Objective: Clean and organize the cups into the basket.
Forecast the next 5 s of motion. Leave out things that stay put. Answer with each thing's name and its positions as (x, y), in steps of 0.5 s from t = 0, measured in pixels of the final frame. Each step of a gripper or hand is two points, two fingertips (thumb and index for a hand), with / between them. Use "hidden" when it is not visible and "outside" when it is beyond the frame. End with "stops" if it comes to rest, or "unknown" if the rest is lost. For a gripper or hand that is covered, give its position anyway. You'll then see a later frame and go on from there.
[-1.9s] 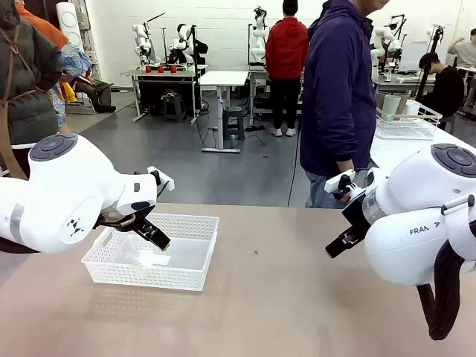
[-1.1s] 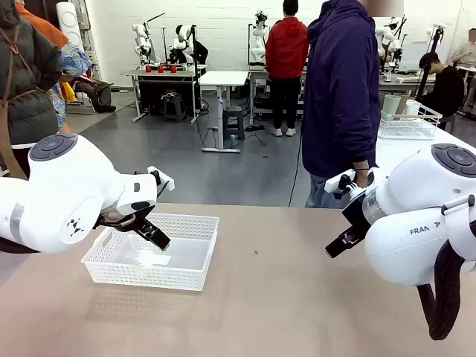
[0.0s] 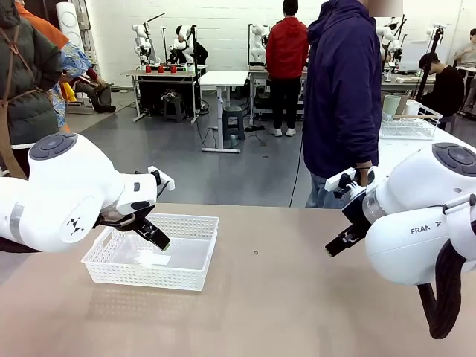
light green cup: (390, 108) (390, 108) (390, 108) hidden (405, 89) hidden hidden hidden hidden hidden hidden
blue cloth: hidden hidden hidden hidden (452, 126) (423, 119) (409, 112) (404, 109) (404, 112) (404, 119) (398, 119)
hand on the left: (371, 189)/(367, 200) outside outside outside (454, 85)/(463, 89) (433, 69)/(442, 63) (424, 73)/(433, 68) (420, 80)/(430, 81) (418, 82)/(430, 86) (415, 83)/(424, 88) (408, 81)/(413, 86)
robot's left gripper: (164, 247)/(141, 230) (140, 231)/(116, 213) (121, 219)/(97, 197) (126, 223)/(103, 203) (97, 168)/(96, 179) (41, 164)/(53, 198) outside outside outside stops
robot's right gripper: (355, 235)/(330, 251) (371, 204)/(344, 225) (391, 193)/(362, 219) (388, 199)/(359, 223) (393, 203)/(381, 202) (461, 214)/outside outside outside outside stops

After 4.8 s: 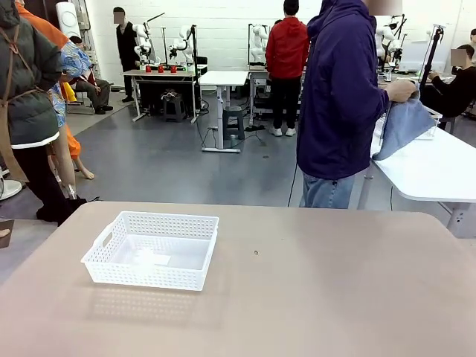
light green cup: hidden (387, 88) (390, 102) (413, 142) (418, 194) (375, 246) (366, 256) stops
blue cloth: (402, 123) (394, 112) (392, 122) (393, 129) (396, 130) (398, 131) (395, 128) (391, 124) (376, 123) (378, 121) (386, 120)
hand on the left: (411, 83)/(416, 89) (402, 77)/(408, 82) (410, 87)/(418, 91) (427, 122)/(442, 125) (423, 171)/(440, 176) (382, 218)/(388, 231) (384, 187)/(388, 199) (397, 136)/(401, 145) (383, 101)/(387, 111) (385, 101)/(390, 111) (395, 102)/(399, 110)
hand on the right: outside outside outside outside (401, 112)/(406, 123) (405, 112)/(409, 124) (399, 109)/(404, 118) (390, 104)/(398, 110) (375, 95)/(381, 98) (377, 95)/(384, 97) (386, 95)/(394, 97)
robot's left gripper: outside outside outside outside outside outside outside outside outside (47, 218)/(16, 210) (90, 232)/(55, 223)
robot's right gripper: outside outside outside outside outside outside outside outside outside (464, 262)/(475, 275) (465, 263)/outside

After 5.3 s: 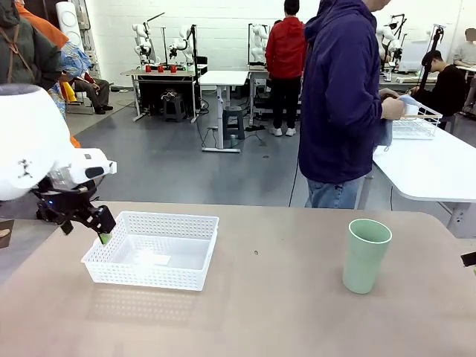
brown cup: (390, 106) hidden hidden hidden hidden (391, 84) hidden hidden hidden hidden hidden
blue cloth: (391, 119) (396, 115) (400, 112) (405, 109) (407, 108) (418, 100) (423, 96) (425, 95) (423, 98) (421, 100) (420, 102)
hand on the left: (401, 102)/(405, 109) (399, 98)/(403, 106) (403, 94)/(408, 95) (407, 91)/(413, 86) (407, 89)/(413, 85) (405, 78)/(411, 78) (403, 78)/(411, 80) (402, 79)/(411, 81) stops
hand on the right: (391, 94)/(399, 97) (396, 91)/(405, 93) outside outside outside outside outside (397, 78)/(405, 73) stops
robot's left gripper: (102, 240)/(69, 232) (111, 245)/(78, 240) (111, 243)/(78, 238) (119, 241)/(87, 237) (117, 244)/(85, 240) (116, 246)/(83, 241) (117, 246)/(85, 241) (115, 247)/(82, 243) (116, 248)/(83, 246) (118, 254)/(85, 252) (120, 262)/(89, 259)
robot's right gripper: (464, 262)/outside (464, 262)/outside (459, 263)/(472, 278) (417, 261)/(430, 281) (399, 260)/(412, 281) (392, 248)/(398, 269) (392, 248)/(399, 269) (385, 245)/(394, 270) (379, 252)/(389, 279) (364, 251)/(371, 276) (352, 253)/(360, 278)

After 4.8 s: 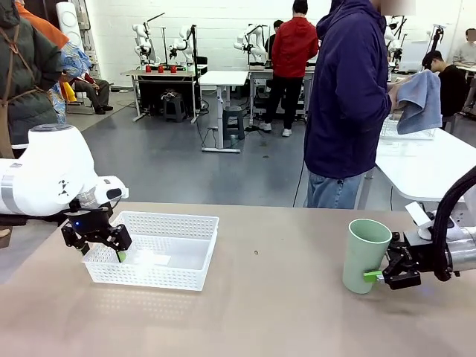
white plastic basket: (153, 251) (156, 250) (158, 250) (161, 250) (161, 251) (167, 253) (188, 256) (214, 260) (236, 263) (242, 264) (242, 263)
light green cup: (366, 256) (365, 256) (364, 257) (364, 257) (364, 257) (375, 234) (390, 197) (402, 160) (410, 138) (410, 138) (391, 150)
blue cloth: (419, 102) (420, 102) (421, 103) (422, 103) (422, 105) (422, 106) (419, 106) (415, 105) (412, 104) stops
hand on the right: (396, 82)/(405, 77) (398, 80)/(408, 74) (400, 78)/(411, 71) (402, 77)/(414, 68) (399, 81)/(408, 76) (398, 82)/(408, 78) outside outside outside outside (397, 83)/(408, 79)
robot's left gripper: (120, 260)/(88, 257) (120, 264)/(88, 260) (113, 264)/(97, 262) (108, 264)/(100, 263) (105, 263)/(103, 263) (107, 264)/(106, 264) (126, 268)/(124, 267) (151, 271)/(149, 271) (174, 275)/(172, 275) (180, 275)/(178, 274) (180, 274)/(178, 274)
robot's right gripper: (356, 251)/(364, 277) (348, 257)/(354, 277) (348, 262)/(350, 272) (347, 266)/(348, 269) (347, 260)/(351, 274) (352, 246)/(360, 267) (383, 176)/(389, 191) (391, 142)/(396, 154) (390, 147)/(395, 158) stops

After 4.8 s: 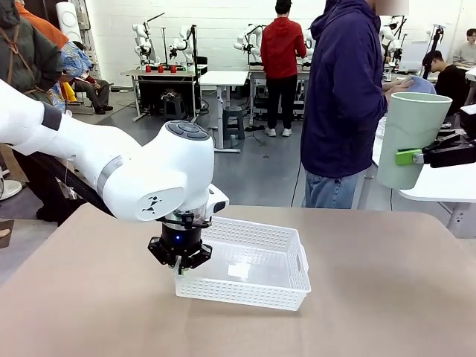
light green cup: (410, 138) (364, 167) (318, 196) (307, 208) (305, 215) (300, 221) (283, 231) (272, 240) (269, 248) (266, 256) (265, 261)
blue cloth: (411, 107) hidden hidden hidden hidden hidden (411, 123) hidden hidden hidden hidden
robot's right gripper: (390, 147)/(395, 158) (368, 153)/(372, 169) (312, 198)/(316, 222) (309, 222)/(314, 245) (308, 221)/(313, 242) (306, 222)/(311, 243) (285, 235)/(289, 256) (269, 246)/(274, 266) (265, 262)/(270, 280) (267, 261)/(271, 278) (266, 270)/(269, 286)

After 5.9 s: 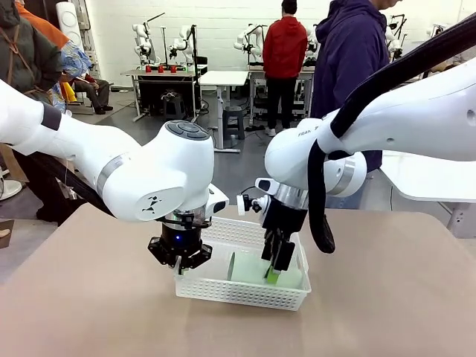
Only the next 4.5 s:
brown cup: hidden hidden (397, 90) (400, 86) (396, 81) (394, 103) (422, 179) (382, 251) (383, 256) (383, 256)
blue cloth: hidden hidden (415, 103) (415, 109) (405, 114) (405, 120) (405, 126) (407, 128) (402, 127) (395, 117)
hand on the left: outside outside (408, 81)/(414, 85) (419, 83)/(429, 86) (412, 83)/(419, 86) (416, 88)/(425, 91) (422, 158)/(441, 158) (385, 213)/(391, 228) (384, 211)/(394, 219) (408, 109)/(414, 115)
hand on the right: outside outside outside outside outside (403, 86)/(414, 83) (410, 100)/(420, 101) (412, 101)/(425, 103) (408, 100)/(418, 102) (399, 90)/(409, 91)
robot's right gripper: (265, 262)/(270, 282) (298, 204)/(301, 225) (386, 196)/(392, 218) (448, 213)/(461, 236) (455, 217)/(468, 239) (454, 216)/(468, 237) (455, 216)/(468, 237) (454, 216)/(468, 237) (454, 216)/(468, 237) (440, 226)/(454, 246)

